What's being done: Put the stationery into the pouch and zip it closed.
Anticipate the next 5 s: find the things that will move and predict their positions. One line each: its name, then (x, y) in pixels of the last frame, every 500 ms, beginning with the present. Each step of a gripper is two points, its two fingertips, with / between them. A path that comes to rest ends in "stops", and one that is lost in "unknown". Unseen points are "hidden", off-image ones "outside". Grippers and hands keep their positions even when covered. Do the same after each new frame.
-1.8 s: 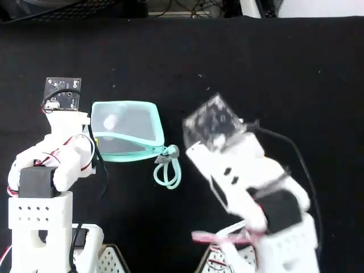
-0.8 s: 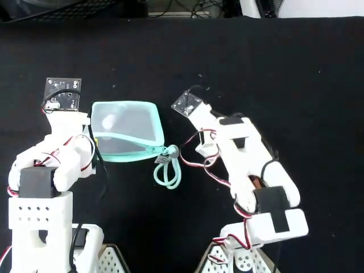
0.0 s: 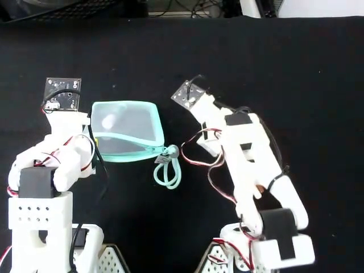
white pen: hidden (232, 161) hidden (213, 185) (214, 189) (214, 190) (214, 188) hidden hidden (158, 133) (143, 135)
right gripper: (220, 150)/(230, 142) (222, 150)/(228, 146) (215, 155)/(221, 151) (201, 173)/(206, 169) (200, 176)/(207, 172) (200, 177)/(206, 172) (200, 173)/(205, 169) (200, 147)/(206, 142) (179, 136)/(188, 127) (159, 131)/(168, 119) (138, 134)/(145, 123)

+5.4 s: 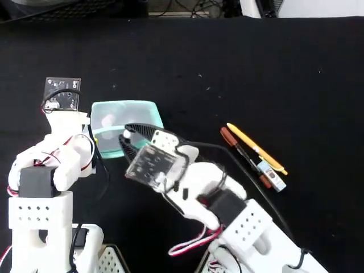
white pen: (131, 136) (136, 125) (139, 123) stops
red-capped marker: (246, 158) (246, 158) (246, 158) (246, 158) hidden (246, 157) (237, 158) (222, 176) (217, 190) (217, 192) (216, 176)
right gripper: (121, 136)/(126, 126) (124, 136)/(140, 114) (166, 134)/(184, 116) (211, 135)/(229, 125) (229, 150)/(245, 142) (233, 148)/(243, 142) (222, 141)/(229, 136) (208, 158)/(215, 154) (203, 173)/(210, 169) (203, 175)/(210, 171) (201, 159)/(210, 153)

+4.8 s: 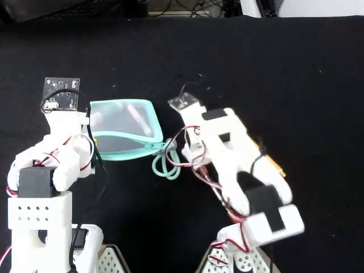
red-capped marker: (217, 192) (215, 145) (173, 134) (134, 134) (120, 132) (116, 139) (110, 126) stops
right gripper: (201, 173)/(209, 168) (200, 130)/(212, 123) (160, 128)/(172, 117) (121, 132)/(130, 120) (109, 132)/(117, 120) (116, 150)/(124, 133) (129, 146)/(146, 116) (215, 113)/(238, 103) (240, 140)/(256, 133) (242, 141)/(250, 136) (236, 138)/(243, 135)

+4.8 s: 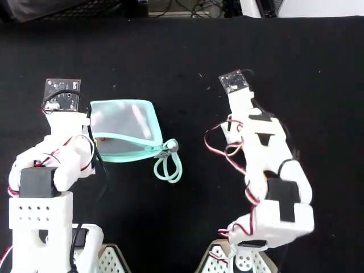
yellow pen: (253, 152) hidden hidden (221, 197) (220, 195) (219, 195) (221, 196) (223, 198) (220, 170) (218, 142) (164, 125)
right gripper: (243, 139)/(249, 136) (229, 136)/(235, 133) (215, 165)/(222, 162) (206, 182)/(213, 178) (205, 181)/(212, 176) (204, 180)/(211, 176) (207, 182)/(214, 177) (210, 183)/(217, 179) (206, 156)/(215, 150) (202, 128)/(212, 121) (151, 112)/(161, 102)

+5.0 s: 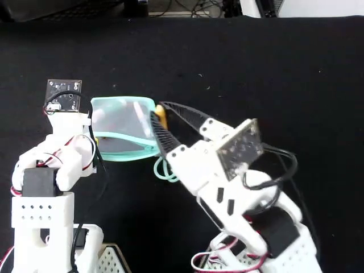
yellow pen: (164, 125) (134, 127) (126, 133) (129, 137) (132, 128) (132, 126) stops
right gripper: (151, 112)/(161, 102) (125, 115)/(134, 105) (121, 132)/(129, 124) (131, 147)/(137, 136) (140, 141)/(162, 111) (169, 151)/(193, 125) (203, 165)/(226, 149) (238, 179)/(259, 174) (248, 184)/(262, 181) (249, 186)/(262, 181) (252, 191)/(264, 182)

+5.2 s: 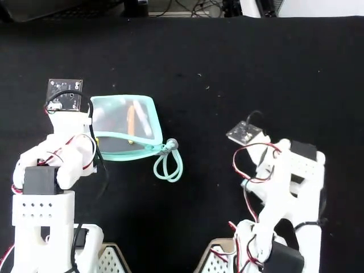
blue and white eraser: (257, 191) (257, 190) (242, 172) (227, 154) (217, 152) (210, 160) (210, 157) (209, 154) (209, 154) (209, 154) hidden
right gripper: (254, 193)/(265, 184) (254, 194)/(263, 185) (240, 177)/(249, 169) (225, 160)/(235, 153) (215, 158)/(225, 151) (207, 165)/(218, 159) (204, 162)/(219, 154) (203, 158)/(219, 149) (204, 157)/(217, 149) (201, 154)/(212, 147) (183, 143)/(195, 135)

